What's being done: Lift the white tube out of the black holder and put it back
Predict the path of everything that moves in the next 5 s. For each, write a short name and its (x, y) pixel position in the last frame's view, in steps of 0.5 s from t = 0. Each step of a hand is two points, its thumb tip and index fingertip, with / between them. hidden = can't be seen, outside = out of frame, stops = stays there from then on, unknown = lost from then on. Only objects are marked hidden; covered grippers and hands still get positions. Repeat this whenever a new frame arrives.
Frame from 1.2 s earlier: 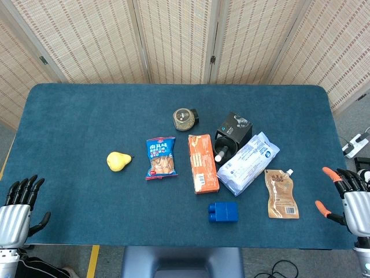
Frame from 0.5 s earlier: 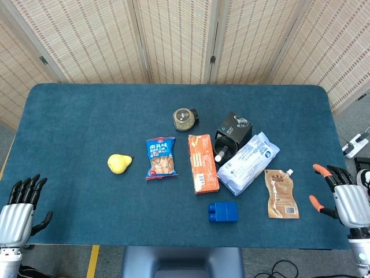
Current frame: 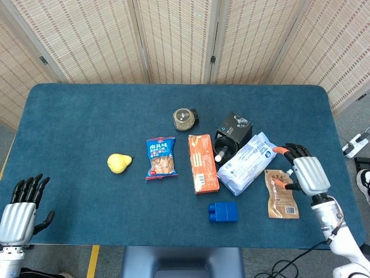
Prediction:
clear tube with white cap: (222, 153) (222, 153) (222, 153) (222, 153) (224, 153) (233, 148) (254, 146) (265, 146) (267, 146) (267, 147) (264, 147)
right robot hand: (274, 180)/(273, 149) (244, 170)/(243, 149) (223, 163)/(223, 150) (220, 160)/(220, 149) (220, 158)/(221, 148) (230, 151)/(234, 143) (253, 148)/(258, 140) (264, 148)/(268, 140) (265, 147)/(270, 140) (265, 149)/(269, 141) (262, 149)/(267, 142)

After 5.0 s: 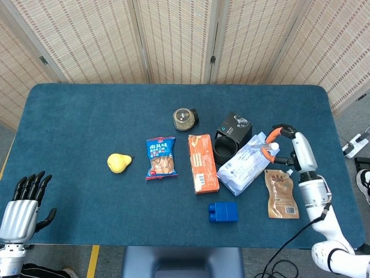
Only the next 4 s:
clear tube with white cap: (264, 147) (263, 149) (273, 144) (262, 145) (250, 142) (237, 142) (229, 146) (231, 147) (237, 146)
right robot hand: (262, 149)/(267, 142) (264, 148)/(268, 141) (271, 145)/(276, 137) (262, 145)/(266, 138) (249, 143)/(253, 135) (233, 144)/(237, 136) (225, 148)/(229, 140) (235, 153)/(239, 133) (251, 154)/(256, 118)

